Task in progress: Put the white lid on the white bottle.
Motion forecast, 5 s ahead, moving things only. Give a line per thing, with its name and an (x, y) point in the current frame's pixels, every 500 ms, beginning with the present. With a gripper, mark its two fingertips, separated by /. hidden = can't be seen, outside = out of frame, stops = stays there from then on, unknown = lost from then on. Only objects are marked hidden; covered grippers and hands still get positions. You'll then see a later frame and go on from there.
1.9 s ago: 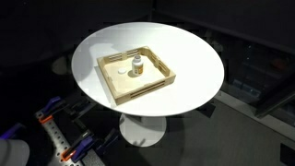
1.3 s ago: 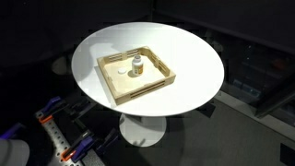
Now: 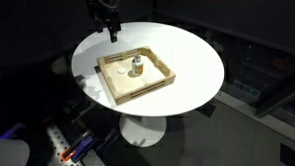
white bottle lid: (122, 71) (122, 71) (122, 71) (122, 71) (122, 71) (122, 71) (123, 71) (122, 69) (123, 58) (127, 51) (134, 49)
gripper: (114, 43)/(101, 34) (119, 50)/(107, 40) (122, 54)/(111, 44) (125, 64)/(115, 54) (127, 69)/(118, 61) (128, 73)/(119, 64) (127, 73)/(120, 67) (126, 72)/(122, 68) (127, 61)/(123, 58) (130, 50)/(126, 47) (139, 52)/(135, 48)

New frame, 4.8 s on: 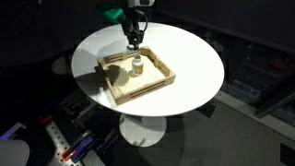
white bottle lid: (131, 47) (137, 51) (138, 54) stops
gripper: (136, 50)/(131, 47) (143, 54)/(139, 50) (144, 57)/(139, 53) (143, 58)/(139, 54) (142, 58)/(138, 54) (142, 59)/(138, 55) (142, 59)/(138, 55) (144, 60)/(137, 53) (144, 55)/(133, 47) (139, 51)/(128, 42) (136, 54)/(125, 45)

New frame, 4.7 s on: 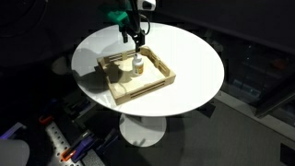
gripper: (137, 52)/(126, 43) (135, 55)/(124, 46) (134, 56)/(123, 47) (134, 57)/(123, 48) (134, 58)/(123, 49) (134, 56)/(123, 47) (134, 54)/(123, 46) (134, 55)/(123, 46) (134, 56)/(123, 48) (135, 54)/(124, 46) (134, 44)/(122, 35)

